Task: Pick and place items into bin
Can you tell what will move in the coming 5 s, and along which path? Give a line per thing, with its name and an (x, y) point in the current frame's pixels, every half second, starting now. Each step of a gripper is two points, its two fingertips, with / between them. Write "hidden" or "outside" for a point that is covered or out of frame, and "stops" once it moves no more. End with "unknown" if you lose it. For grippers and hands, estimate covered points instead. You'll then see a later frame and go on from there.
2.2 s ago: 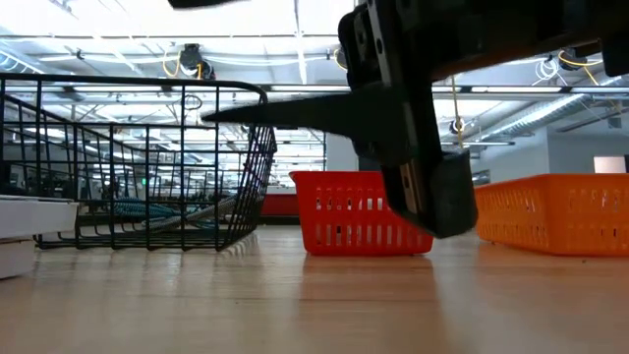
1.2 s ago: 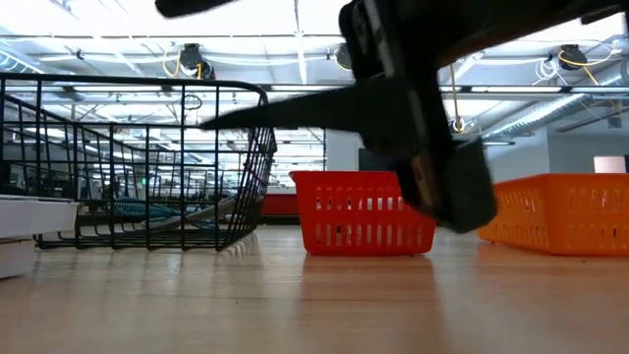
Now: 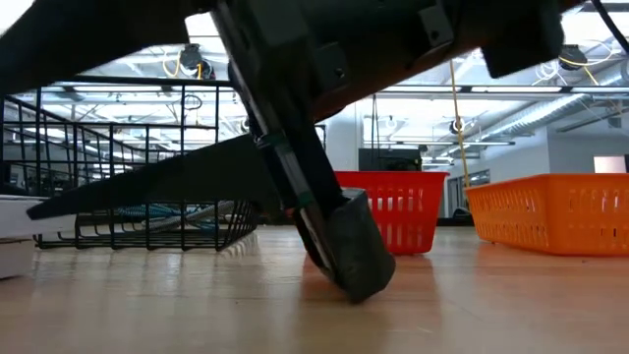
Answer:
robot's right gripper: outside/(33, 191) outside/(31, 203) outside/(42, 214) outside/(41, 215) outside outside outside outside outside outside outside

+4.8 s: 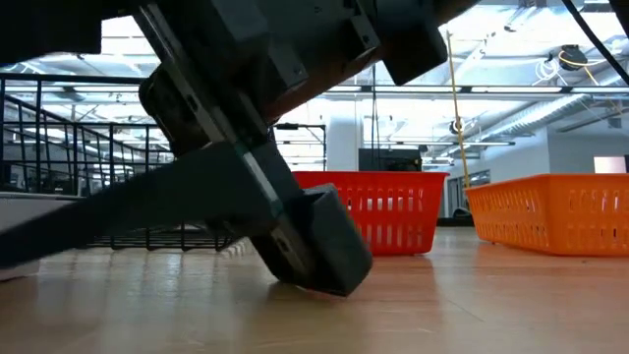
white cardboard box: (37, 221) (40, 219) (41, 218) (39, 188) (33, 115) (27, 51) hidden hidden hidden (511, 93) (542, 137)
robot's right gripper: outside outside/(64, 309) outside/(37, 267) outside outside outside outside outside (463, 35)/(467, 36) (521, 61)/(521, 60) (559, 113)/(556, 111)

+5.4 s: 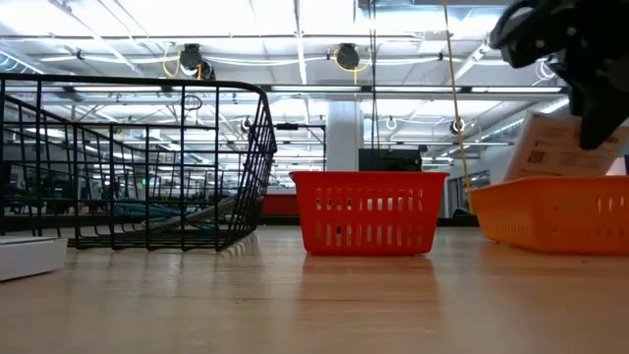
white cardboard box: (564, 169) (584, 193) (584, 222) stops
white box with green side: (26, 258) (26, 258) (26, 258) (26, 258) (26, 258) (26, 258) (27, 258) (36, 258) (41, 259) (51, 263) (58, 262)
robot's right gripper: (572, 138)/(568, 134) (597, 165)/(580, 155) outside/(624, 148) (596, 74)/(590, 104) outside outside/(159, 24) (18, 9)/(101, 154) outside/(94, 139) (69, 96)/(133, 201) (51, 63)/(117, 183) outside/(81, 274)

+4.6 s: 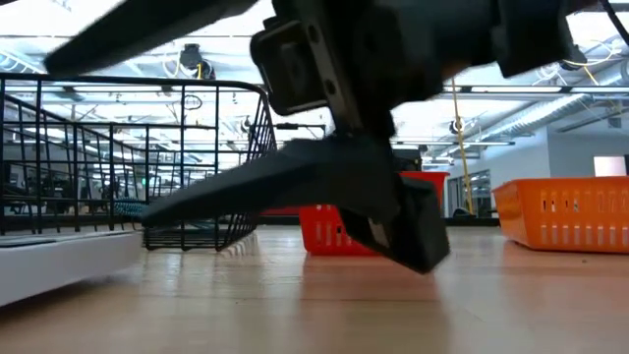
white box with green side: (53, 264) (59, 262) (56, 247) (53, 233) (53, 225) (61, 243) (77, 237) (95, 180) (122, 129) (298, 98) (475, 67)
robot's right gripper: (37, 50)/(109, 175) outside/(76, 272) outside/(73, 256) outside/(52, 274) outside outside (27, 260)/(121, 340) (15, 241)/(72, 294) outside outside (509, 37)/(510, 39)

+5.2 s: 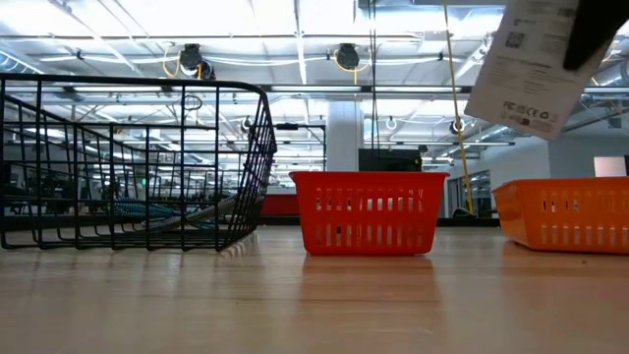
white box with green side: (545, 54) (560, 148) (570, 174) (570, 191) (586, 205) stops
robot's left gripper: outside outside outside outside outside outside outside outside outside outside (97, 36)/(93, 33)
robot's right gripper: (549, 61)/(550, 61) (574, 123)/(574, 121) (588, 155)/(586, 151) (588, 180)/(581, 168) (624, 168)/(610, 158) (579, 150)/(570, 150) outside outside outside outside outside/(537, 15)

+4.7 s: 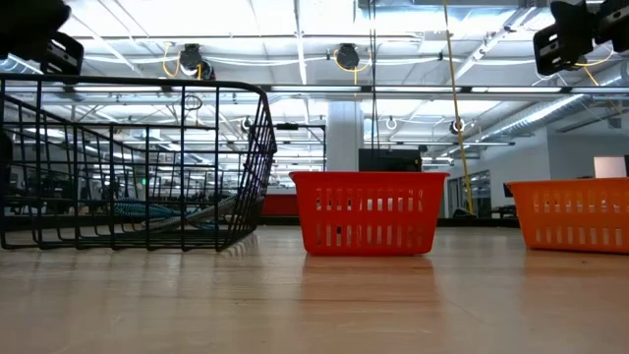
robot's left gripper: (58, 4)/outside (106, 37)/(102, 34) (104, 59)/(100, 55) (128, 73)/(125, 70) (135, 81)/(132, 78) stops
robot's right gripper: outside outside/(530, 24) (572, 23)/(527, 54) (550, 53)/(511, 77) (546, 58)/(509, 81) stops

